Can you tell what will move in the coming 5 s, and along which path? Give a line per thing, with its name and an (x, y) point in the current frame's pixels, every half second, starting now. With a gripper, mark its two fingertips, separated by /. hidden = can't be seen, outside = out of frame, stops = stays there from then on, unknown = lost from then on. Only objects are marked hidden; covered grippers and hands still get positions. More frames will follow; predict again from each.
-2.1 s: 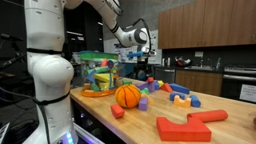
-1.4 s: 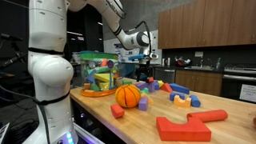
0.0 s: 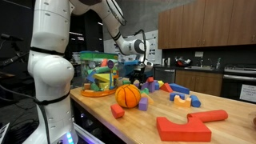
green foam block: (144, 92) (144, 92) (144, 92) (143, 91) (143, 91) (143, 91) (143, 90) (141, 90) (139, 88) (146, 77) (149, 59)
gripper: (139, 88)/(132, 86) (139, 90)/(131, 88) (139, 92)/(132, 90) (139, 96)/(132, 93) (141, 95)/(134, 93) (144, 94)/(138, 91) (142, 92)/(138, 91) (140, 92)/(137, 91) (136, 91)/(133, 90) (144, 82)/(140, 81) (150, 64)/(146, 64)

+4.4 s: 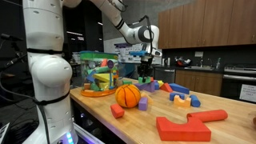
green foam block: (144, 80) (150, 62) (142, 47) (134, 32) (125, 36) (117, 42) (112, 47) (108, 50) (106, 58) (104, 63) (104, 64)
gripper: (142, 85)/(138, 83) (149, 68)/(145, 68) (149, 48)/(144, 49) (138, 33)/(134, 36) (127, 33)/(123, 36) (121, 41)/(117, 43) (115, 48)/(111, 50) (111, 51)/(106, 52) (112, 56)/(106, 57) (113, 56)/(105, 57) (117, 55)/(106, 57)

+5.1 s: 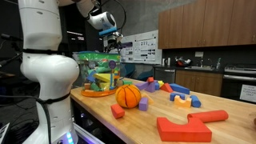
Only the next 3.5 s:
green foam block: (104, 64) (103, 64) (103, 64) (103, 64) (104, 64) (107, 64) (111, 62) (112, 62)
clear toy bag with green rim and orange base: (100, 74) (100, 74) (100, 74) (100, 74) (101, 74) (105, 74) (108, 73) (109, 73)
gripper: (118, 55)/(108, 57) (122, 51)/(112, 54) (122, 50)/(112, 54) (124, 54)/(115, 57) (124, 59)/(119, 60) (122, 59)/(122, 59) (125, 54)/(124, 54) (125, 53)/(122, 55)

